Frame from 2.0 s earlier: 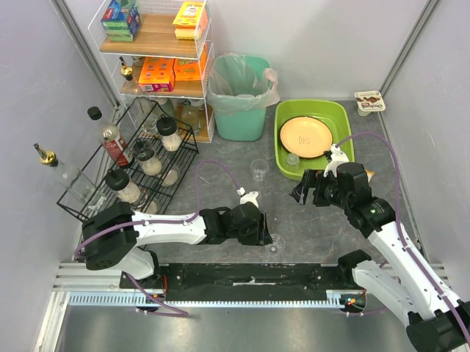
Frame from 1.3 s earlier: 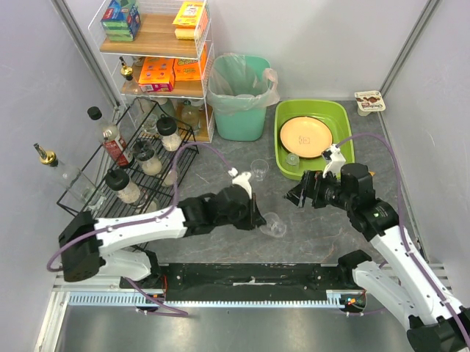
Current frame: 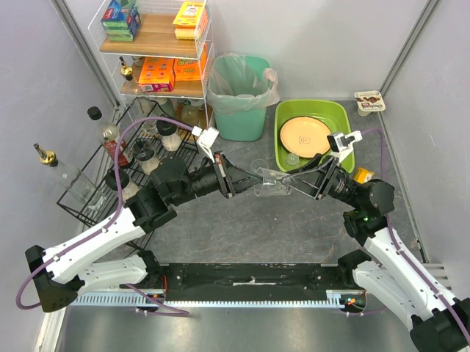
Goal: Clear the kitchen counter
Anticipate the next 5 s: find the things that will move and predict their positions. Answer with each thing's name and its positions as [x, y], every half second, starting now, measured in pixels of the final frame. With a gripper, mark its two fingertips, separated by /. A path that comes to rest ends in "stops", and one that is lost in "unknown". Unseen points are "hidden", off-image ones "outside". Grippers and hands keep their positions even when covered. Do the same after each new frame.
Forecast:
clear drinking glass: [272, 183] [267, 172] [292, 151] hidden hidden hidden [312, 163] stops
robot's left gripper: [263, 177]/[263, 177] [234, 173]/[249, 173] [206, 179]/[224, 177] [210, 183]/[229, 183] [211, 184]/[231, 185] [212, 185]/[233, 186] [227, 179]/[248, 177] [247, 175]/[260, 173] [245, 178]/[258, 175] [244, 169]/[260, 164] [252, 169]/[252, 169]
robot's right gripper: [281, 181]/[276, 178] [273, 168]/[276, 167] [295, 143]/[309, 143] [312, 158]/[326, 157] [308, 166]/[320, 165] [305, 165]/[329, 163] [310, 155]/[334, 155] [310, 171]/[333, 172] [310, 178]/[332, 178] stops

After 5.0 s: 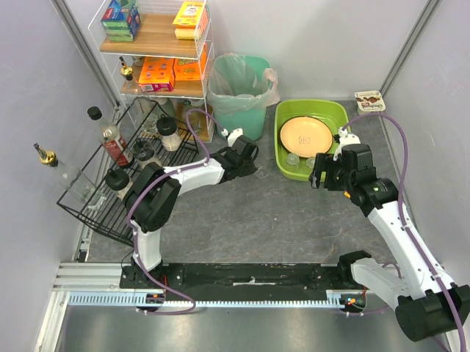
clear drinking glass: [256, 166] [276, 152] [296, 138] [297, 137] [293, 138] [295, 140] [308, 139] [334, 152] [335, 156] stops
robot's left gripper: [252, 169]/[252, 169] [264, 166]/[264, 166] [289, 138]/[289, 138] [291, 135]/[291, 135] [291, 139]/[291, 139] [285, 144]/[286, 139] [225, 150]/[236, 146] [197, 160]/[217, 162] [188, 158]/[211, 165] [188, 160]/[211, 169] [189, 163]/[211, 174]
robot's right gripper: [309, 178]/[332, 178] [299, 180]/[321, 179] [303, 155]/[323, 153] [299, 149]/[307, 140] [295, 144]/[301, 137] [294, 143]/[299, 141] [310, 142]/[323, 143] [335, 151]/[349, 153] [332, 155]/[345, 157] [329, 161]/[342, 163] [330, 148]/[355, 153]

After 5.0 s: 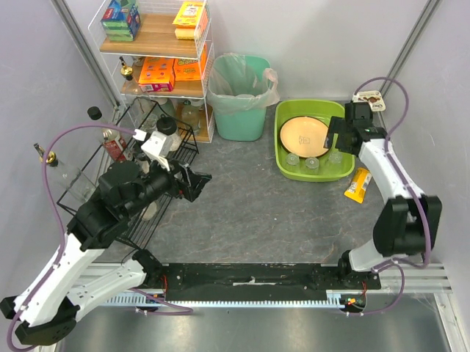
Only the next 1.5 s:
robot's left gripper: [188, 163]/[210, 174] [153, 191]/[174, 203] [129, 217]/[147, 232] [119, 220]/[134, 236]
robot's right gripper: [331, 146]/[357, 151] [354, 152]/[386, 160] [359, 170]/[392, 171] [353, 190]/[383, 184]

